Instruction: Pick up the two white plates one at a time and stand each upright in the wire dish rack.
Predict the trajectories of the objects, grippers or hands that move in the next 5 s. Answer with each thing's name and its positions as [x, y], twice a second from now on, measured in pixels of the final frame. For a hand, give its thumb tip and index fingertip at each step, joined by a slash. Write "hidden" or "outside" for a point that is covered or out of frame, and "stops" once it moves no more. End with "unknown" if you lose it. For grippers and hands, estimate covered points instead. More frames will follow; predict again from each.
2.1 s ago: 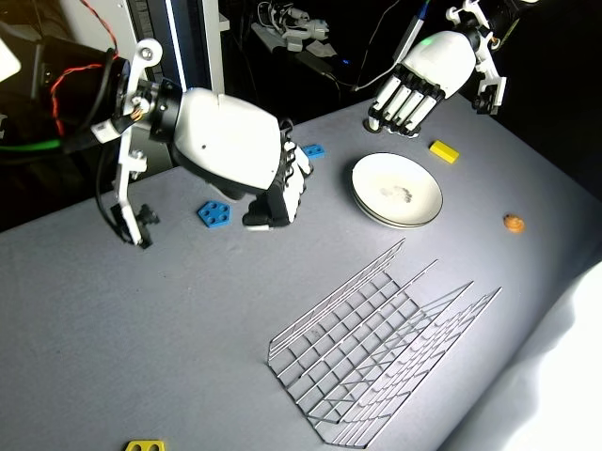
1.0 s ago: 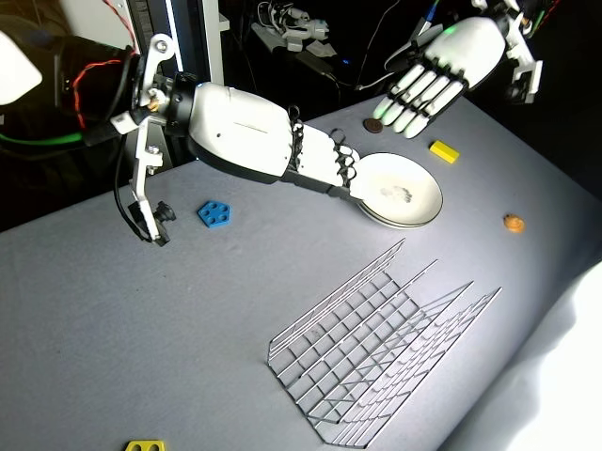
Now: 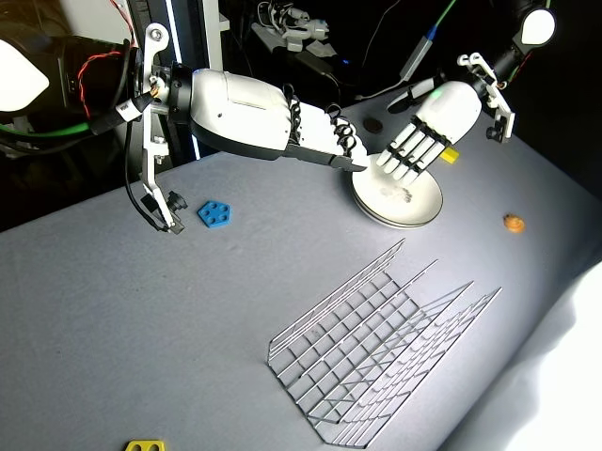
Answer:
white plate with dark rim: [397, 189] [397, 189] [397, 189] [393, 189] [384, 191] [378, 193] [376, 193] [375, 193] [375, 192] stops
left robot hand: [268, 143]/[361, 150] [268, 143]/[361, 151] [270, 143]/[362, 150] [291, 168]/[374, 170] [303, 194]/[390, 191] [314, 207]/[401, 198] [327, 215]/[409, 195] [338, 218]/[406, 199] [344, 220]/[390, 202] [348, 214]/[377, 195] [347, 211]/[373, 192]
right robot hand: [389, 110]/[379, 163] [395, 114]/[388, 170] [396, 116]/[390, 172] [388, 118]/[384, 174] [372, 122]/[369, 176] [365, 125]/[361, 177] [363, 124]/[360, 176] [360, 125]/[360, 175] [362, 125]/[364, 175] [366, 121]/[372, 172] [379, 108]/[387, 158]

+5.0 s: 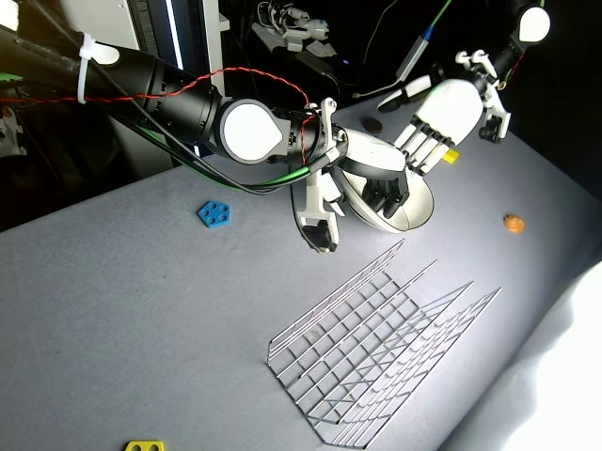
white plate with dark rim: [373, 189] [385, 182] [405, 182] [427, 163] [446, 154] [465, 159] [484, 161] [492, 159] [488, 164] [478, 180] [465, 201]
left robot hand: [347, 211]/[373, 192] [365, 195]/[395, 176] [385, 181]/[414, 166] [405, 157]/[437, 143] [424, 143]/[458, 129] [445, 144]/[479, 131] [467, 142]/[501, 135] [475, 138]/[508, 138] [472, 140]/[504, 144] [461, 151]/[493, 162] [448, 170]/[480, 186]
right robot hand: [379, 108]/[387, 158] [398, 101]/[414, 158] [414, 99]/[431, 164] [414, 99]/[430, 164] [413, 100]/[427, 165] [411, 102]/[420, 167] [408, 104]/[417, 169] [407, 105]/[415, 169] stops

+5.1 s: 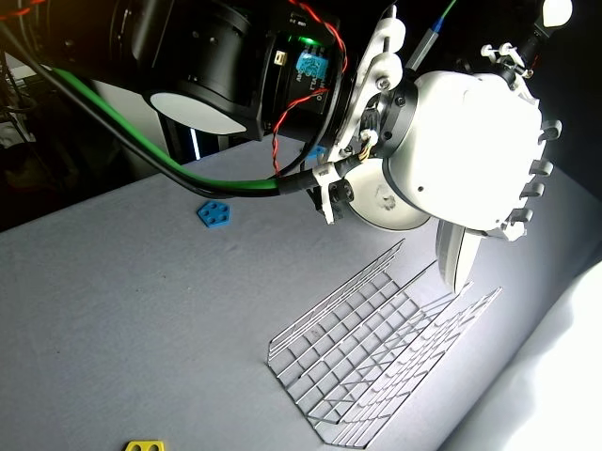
white plate with dark rim: [463, 206] [449, 216] [442, 233] [435, 251] [421, 273] [403, 296] [395, 308] [386, 323] [376, 339] [367, 355] [364, 363]
left robot hand: [445, 174]/[478, 191] [429, 184]/[464, 203] [419, 201]/[458, 224] [409, 219]/[453, 245] [393, 240]/[442, 270] [376, 260]/[428, 294] [365, 267]/[418, 307] [359, 281]/[409, 320] [357, 299]/[401, 334] [355, 317]/[393, 349] [362, 320]/[403, 357]
right robot hand: [405, 110]/[414, 173] [405, 112]/[414, 174] [406, 113]/[415, 175] [407, 114]/[415, 175] [406, 115]/[416, 177] [405, 117]/[416, 178] [404, 121]/[415, 182] [403, 126]/[415, 187] [403, 131]/[416, 191] [403, 135]/[416, 196] [403, 137]/[416, 197]

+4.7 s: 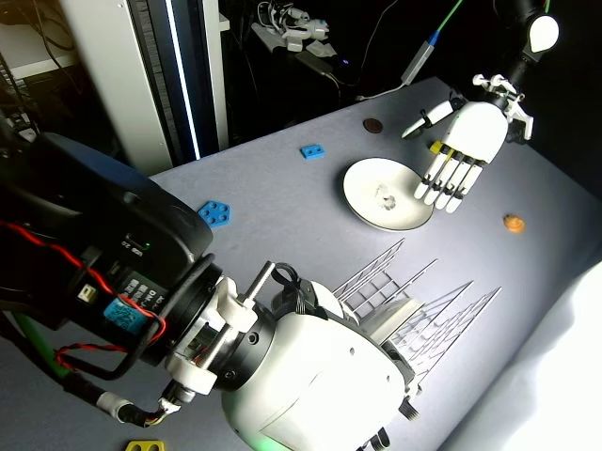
white plate with dark rim: [388, 195] [388, 195] [388, 195] [388, 195] [397, 193] [403, 192] [403, 192] [403, 192] [403, 192] [403, 190] [400, 187]
left robot hand: [354, 324]/[389, 354] [368, 317]/[413, 359] [383, 310]/[436, 364] [395, 301]/[482, 378] [390, 243]/[486, 270] [379, 203]/[472, 198] [362, 189]/[438, 181] [360, 194]/[431, 184] [369, 204]/[440, 190] [376, 204]/[430, 192] [377, 203]/[412, 192]

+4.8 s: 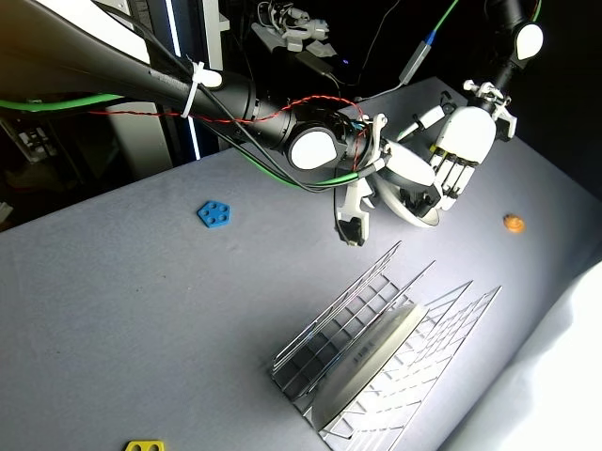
white plate with dark rim: [403, 188] [397, 186] [391, 184] [397, 184] [406, 183] [434, 169] [434, 150] [446, 152] [448, 168] [423, 197] [409, 211]
left robot hand: [378, 204]/[415, 194] [374, 202]/[408, 189] [370, 200]/[400, 184] [377, 190]/[410, 181] [387, 179]/[423, 179] [410, 159]/[451, 160] [414, 135]/[451, 147] [428, 134]/[461, 150] [431, 147]/[463, 166] [406, 174]/[440, 195] [392, 189]/[426, 211]
right robot hand: [397, 140]/[414, 198] [408, 136]/[429, 196] [418, 131]/[444, 194] [425, 128]/[450, 192] stops

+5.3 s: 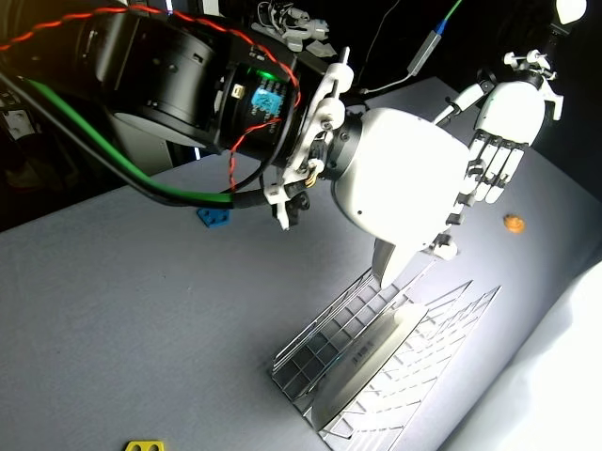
white plate with dark rim: [369, 367] [369, 367] [369, 367] [369, 367] [369, 367] [391, 383] [400, 390] [400, 390] [398, 393] stops
white plate with dark rim: [400, 224] [390, 244] [384, 260] [381, 273] [381, 278] [388, 290] [386, 298] [386, 293] [388, 286] stops
wire dish rack: [381, 354] [381, 354] [381, 354] [381, 354] [381, 354] [394, 364] [400, 368] stops
left robot hand: [383, 202]/[417, 225] [375, 220]/[409, 245] [371, 234]/[404, 260] [370, 245]/[401, 273] [372, 250]/[406, 276] [376, 259]/[413, 286] [373, 268]/[410, 293] [372, 264]/[419, 294] [371, 259]/[446, 297] [382, 251]/[500, 293] [378, 241]/[528, 293]
right robot hand: [427, 128]/[451, 191] [426, 128]/[449, 191] [424, 129]/[446, 190] [421, 129]/[443, 190] [413, 126]/[433, 183] [405, 120]/[421, 179] [401, 118]/[415, 177] [398, 118]/[411, 177] [396, 117]/[405, 176] [392, 115]/[399, 173] [390, 114]/[396, 170]

